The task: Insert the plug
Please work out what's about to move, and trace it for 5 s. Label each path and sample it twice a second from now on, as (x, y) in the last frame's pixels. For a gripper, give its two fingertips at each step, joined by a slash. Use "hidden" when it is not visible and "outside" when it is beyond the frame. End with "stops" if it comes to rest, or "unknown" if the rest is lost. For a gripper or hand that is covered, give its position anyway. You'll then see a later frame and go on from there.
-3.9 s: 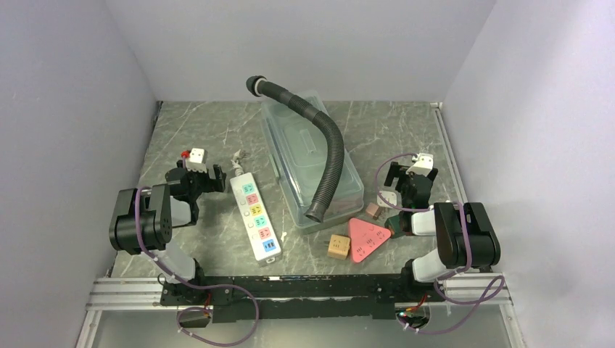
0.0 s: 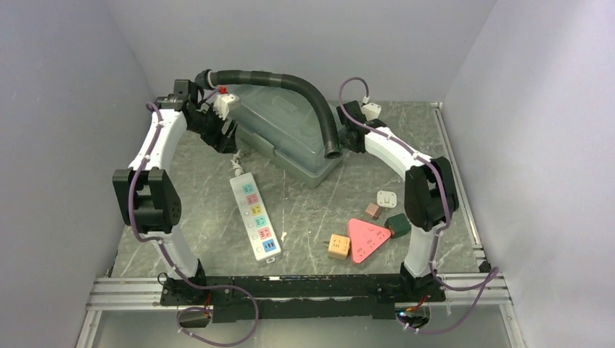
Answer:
translucent green storage box: (285, 133) (265, 125) (245, 116) stops
black corrugated hose: (284, 85) (258, 78) (232, 72) stops
white power strip: (256, 216) (256, 216) (256, 216) (256, 216) (256, 216) (272, 222) (290, 228) (301, 214) (311, 195) (306, 195) (299, 202)
robot's left gripper: (225, 139)/(238, 151) (223, 144)/(236, 158) (221, 145)/(234, 160) (214, 143)/(230, 156) (209, 142)/(227, 157) (209, 149)/(228, 164) (210, 151)/(229, 166) (210, 150)/(229, 165) (205, 141)/(225, 157) (205, 126)/(225, 140) (257, 179)/(269, 198)
robot's right gripper: (351, 146)/(352, 147) (327, 132)/(332, 133) (315, 148)/(339, 152) (265, 217)/(291, 205) (242, 221)/(266, 207) (254, 224)/(275, 212) (272, 227)/(294, 220) (304, 221)/(328, 225) (300, 187)/(322, 196) (309, 167)/(324, 174) (328, 149)/(341, 157)

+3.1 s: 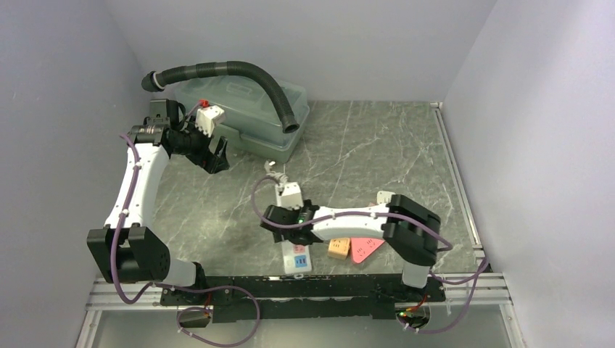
white power strip: (293, 230) (303, 211) (313, 187) (304, 197) (299, 202) (299, 202) (299, 202) (301, 202) (313, 207) stops
robot's left gripper: (210, 151)/(229, 166) (209, 150)/(228, 165) (202, 131)/(223, 146) (205, 127)/(226, 141) (265, 190)/(276, 209) (288, 208)/(297, 230) (293, 210)/(301, 234) (289, 221)/(290, 242) (270, 218)/(272, 240) (254, 198)/(261, 219) (262, 187)/(271, 211)
robot's right gripper: (282, 229)/(305, 224) (307, 213)/(329, 220) (300, 178)/(323, 187) (310, 171)/(325, 177) (327, 146)/(340, 153) (313, 149)/(327, 156) (312, 144)/(326, 150) (308, 156)/(319, 161) (344, 178)/(351, 184) (349, 182)/(365, 196) (341, 187)/(365, 199)

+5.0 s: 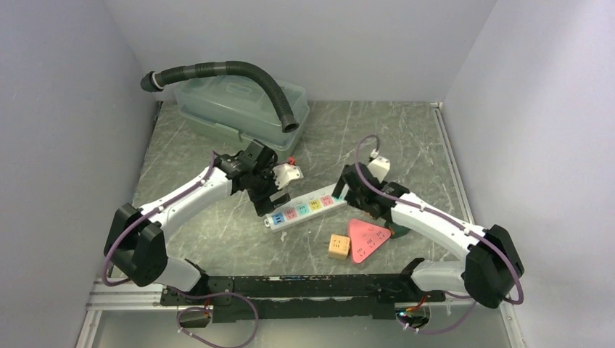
orange cube plug: (338, 246) (338, 246) hidden hidden hidden (278, 207) (274, 205) (275, 205) (280, 203) (285, 205) (285, 205)
robot's left gripper: (263, 187)/(272, 211) (262, 191)/(271, 215) (261, 191)/(271, 216) (257, 191)/(263, 221) (262, 193)/(261, 228) (268, 192)/(268, 227) (271, 193)/(272, 227) (271, 199)/(273, 220) (279, 203)/(282, 221) (290, 208)/(285, 226) (289, 208)/(282, 230)
robot's right gripper: (338, 190)/(364, 201) (325, 240)/(353, 239) (323, 248)/(344, 246) (308, 239)/(329, 233) (288, 226)/(306, 216) (272, 217)/(291, 207) (265, 215)/(283, 205) (265, 211)/(287, 199) (295, 219)/(312, 195) (290, 224)/(300, 194) (284, 217)/(290, 201)

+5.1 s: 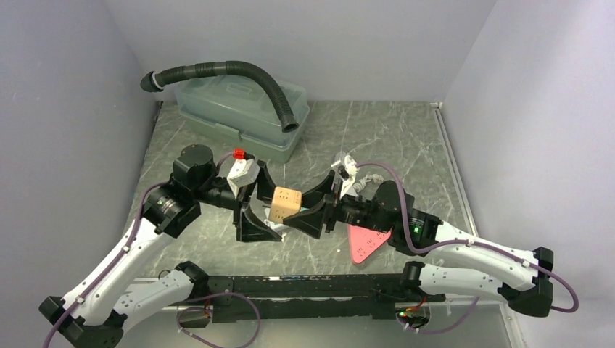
orange cube plug: (285, 205) (283, 187) (273, 191) (270, 192) (270, 192) (273, 191) (292, 194) (306, 197) (300, 202) (295, 206) (294, 208)
robot's left gripper: (289, 204)/(281, 236) (270, 173)/(272, 213) (272, 175)/(271, 211) (273, 181)/(272, 203) (273, 182)/(273, 205) (273, 180)/(274, 202) (269, 178)/(274, 212) (255, 196)/(268, 217) (234, 193)/(253, 205) (224, 189)/(245, 197) (222, 188)/(243, 197)
robot's right gripper: (285, 216)/(292, 200) (283, 198)/(294, 185) (275, 199)/(286, 188) (269, 199)/(280, 190) (268, 196)/(284, 186) (262, 191)/(272, 186) (287, 189)/(301, 184) (303, 198)/(319, 192) (291, 202)/(308, 195) (287, 211)/(303, 203) (287, 215)/(302, 206)

